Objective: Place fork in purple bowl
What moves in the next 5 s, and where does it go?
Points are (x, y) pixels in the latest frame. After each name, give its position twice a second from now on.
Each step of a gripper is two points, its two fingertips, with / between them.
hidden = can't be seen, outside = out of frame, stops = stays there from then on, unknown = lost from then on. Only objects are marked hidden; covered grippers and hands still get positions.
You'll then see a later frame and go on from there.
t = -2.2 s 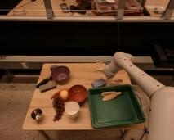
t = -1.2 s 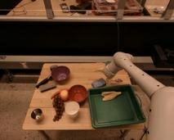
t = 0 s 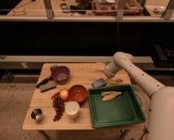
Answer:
metal fork: (115, 80) (115, 80) (115, 80) (115, 80) (115, 80) (114, 81) (112, 80) (111, 78) stops
robot's right gripper: (105, 85)/(95, 72) (107, 86)/(97, 74) (109, 87)/(100, 74) (110, 86)/(101, 74) (111, 86)/(103, 75) (109, 84)/(105, 79) (107, 81)/(106, 80) (104, 78)/(104, 77) (105, 75)/(105, 74) (107, 79)/(103, 74) (111, 86)/(102, 75)

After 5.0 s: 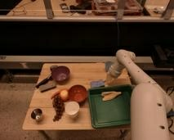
metal fork: (111, 78) (111, 78) (111, 78) (111, 78) (111, 78) (111, 79) (111, 79) (111, 79) (110, 78) (110, 76) (111, 73)
robot's right gripper: (111, 86)/(102, 75) (112, 87)/(102, 76) (112, 86)/(102, 75) (112, 85)/(102, 74) (112, 85)/(103, 74) (112, 86)/(103, 75) (109, 84)/(105, 79) (109, 82)/(106, 80) (108, 80)/(106, 77) (110, 78)/(108, 74) (111, 74)/(109, 71)

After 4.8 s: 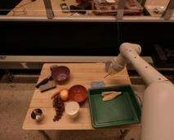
metal fork: (110, 74) (111, 73) (109, 71) (102, 66) (94, 61) (92, 59) (91, 59) (84, 61) (69, 66) (60, 72) (59, 76)
robot's right gripper: (111, 75)/(108, 72) (112, 74)/(110, 71) (111, 74)/(109, 70) (105, 69)/(102, 66) (95, 63)/(93, 60) (93, 61)/(90, 58) (93, 62)/(90, 58) (87, 63)/(84, 59) (71, 67)/(68, 64) (59, 72)/(56, 69) (59, 76)/(56, 73)

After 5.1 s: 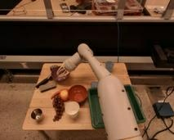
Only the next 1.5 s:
metal fork: (59, 77) (59, 77) (59, 78) (58, 82)
robot's right gripper: (59, 76)/(56, 73) (61, 78)/(55, 72) (65, 81)/(54, 69) (65, 81)/(54, 69)

